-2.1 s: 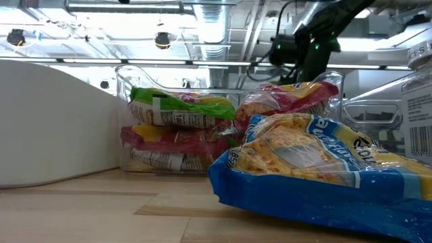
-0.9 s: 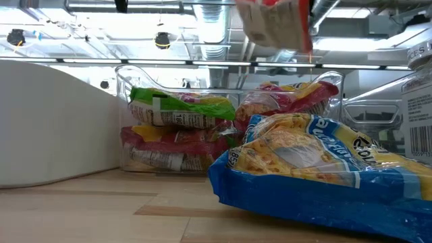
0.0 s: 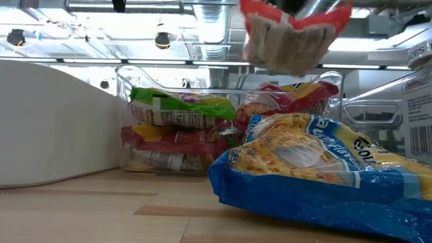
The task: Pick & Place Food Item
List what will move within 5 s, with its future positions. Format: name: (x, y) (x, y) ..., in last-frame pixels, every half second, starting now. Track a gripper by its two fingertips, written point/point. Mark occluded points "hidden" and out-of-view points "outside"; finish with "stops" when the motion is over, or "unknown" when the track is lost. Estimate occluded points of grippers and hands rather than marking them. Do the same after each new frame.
orange ramen packet: (294, 36) (271, 35) (248, 34) (225, 36) (200, 49) (183, 65) (185, 69) stops
right gripper: (292, 16)/(286, 12) (271, 16)/(265, 12) (251, 16)/(243, 12) (230, 19)/(223, 15) (206, 35)/(205, 30) (189, 53)/(192, 47) (192, 58)/(206, 53) (208, 44)/(228, 41) outside outside outside

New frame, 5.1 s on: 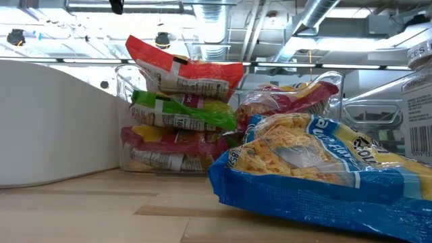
right gripper: outside outside outside outside outside (308, 8)/(297, 1) (311, 39)/(295, 20) (315, 78)/(292, 43) (319, 117)/(289, 65) (312, 118)/(282, 71) (310, 125)/(286, 93)

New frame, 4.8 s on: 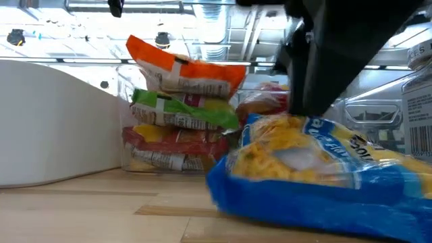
blue ramen packet: (326, 178) (319, 180) (329, 148) (339, 113) (344, 33) (352, 6) (325, 19) (297, 32) (298, 49) (295, 67) (297, 76)
right gripper: (308, 118)/(277, 74) (313, 136)/(298, 122) (321, 106)/(308, 94) (324, 76)/(315, 65) (331, 7)/(320, 3) outside outside (271, 15)/(268, 11) (279, 31)/(273, 27) (278, 53)/(271, 48) (279, 63)/(268, 57)

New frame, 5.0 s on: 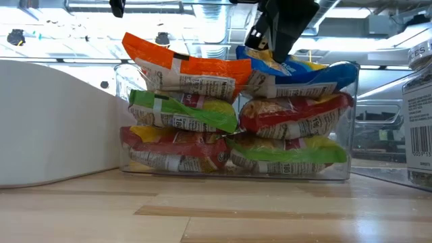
right gripper: (279, 63)/(268, 57) (278, 65)/(248, 51) (298, 38)/(282, 20) (317, 11)/(323, 6) (318, 8)/(329, 4) (316, 9)/(326, 6) (287, 18)/(298, 24) (252, 28)/(263, 47) (233, 74)/(251, 78) (232, 96)/(252, 97) (231, 117)/(252, 116)

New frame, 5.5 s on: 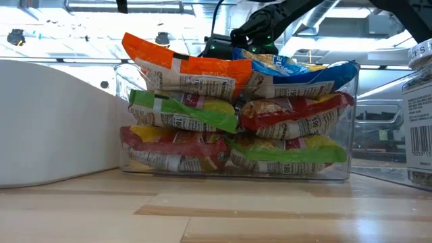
right gripper: (229, 138)/(253, 135) (231, 130)/(253, 128) (230, 95)/(249, 95) (232, 79)/(250, 80) (229, 70)/(252, 69) (225, 61)/(255, 58) (228, 98)/(246, 95) (228, 101)/(244, 98) (229, 111)/(242, 108) (236, 123)/(244, 119) (238, 124)/(243, 120)

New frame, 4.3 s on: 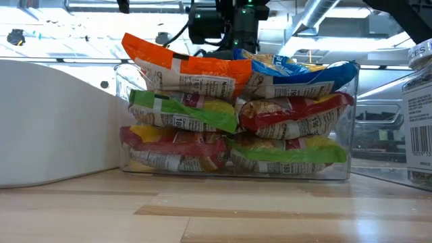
spice jar with white label: hidden hidden hidden hidden (280, 62) (342, 42) (386, 32) (422, 27) (424, 46) (427, 64) hidden
right gripper: (235, 123)/(244, 119) (238, 124)/(243, 120) (238, 124)/(244, 120) (246, 99)/(252, 95) (275, 51)/(292, 49) (334, 29)/(351, 26) (388, 16)/(389, 12) (431, 9)/(419, 5) (431, 28)/(420, 23) (431, 47)/(422, 42) (431, 70)/(423, 64)

